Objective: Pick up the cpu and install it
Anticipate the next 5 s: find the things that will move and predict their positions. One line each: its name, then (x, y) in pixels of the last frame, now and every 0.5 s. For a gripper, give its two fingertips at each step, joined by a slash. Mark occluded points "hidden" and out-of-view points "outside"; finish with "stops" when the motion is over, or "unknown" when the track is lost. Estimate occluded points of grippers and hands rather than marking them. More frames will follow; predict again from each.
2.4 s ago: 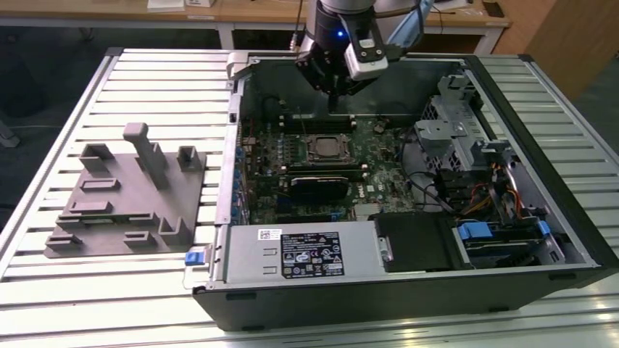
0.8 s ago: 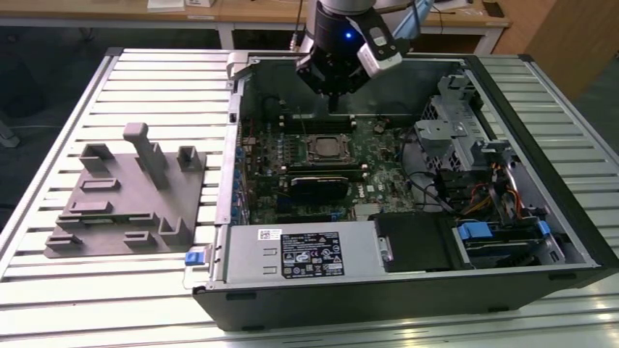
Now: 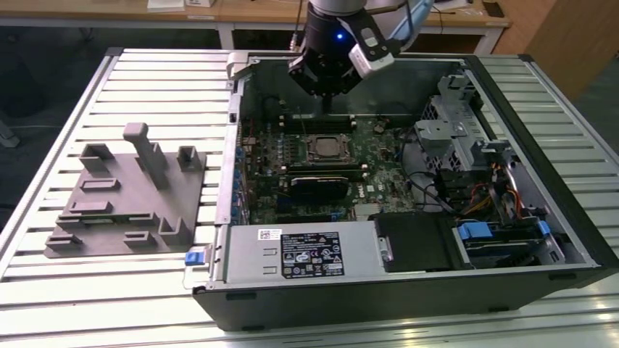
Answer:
gripper: (323, 116)/(323, 116) (320, 117)/(319, 117) (315, 119)/(315, 119) (308, 121)/(308, 121) (302, 123)/(302, 123) (299, 125)/(299, 125) (297, 126)/(297, 126) (296, 125)/(295, 125) stops

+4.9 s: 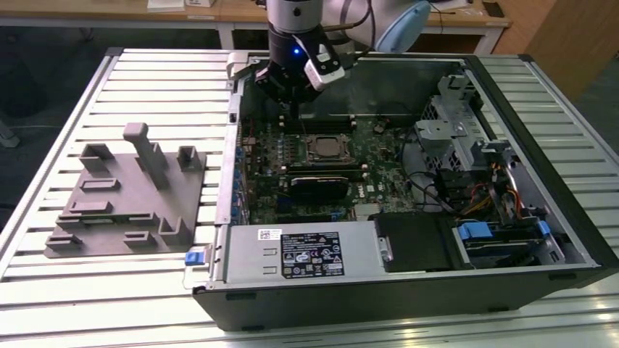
metal CPU socket lever: (303, 125) (303, 125) (304, 125) (307, 124) (310, 124) (316, 125) (323, 127) stops
gripper: (293, 122)/(293, 122) (293, 121)/(293, 121) (294, 121)/(294, 121) (298, 121)/(298, 121) (305, 121)/(304, 121) (311, 121)/(311, 121) (311, 120)/(311, 120) (313, 121)/(312, 121) (314, 121)/(314, 121) stops

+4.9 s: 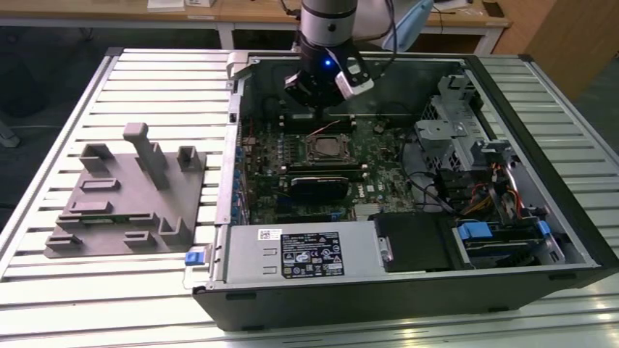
gripper: (316, 124)/(316, 124) (318, 124)/(318, 124) (320, 125)/(320, 125) (322, 126)/(322, 126) (323, 127)/(323, 127) (325, 127)/(324, 127) (326, 128)/(325, 128) (327, 128)/(326, 128) (328, 128)/(328, 128) stops

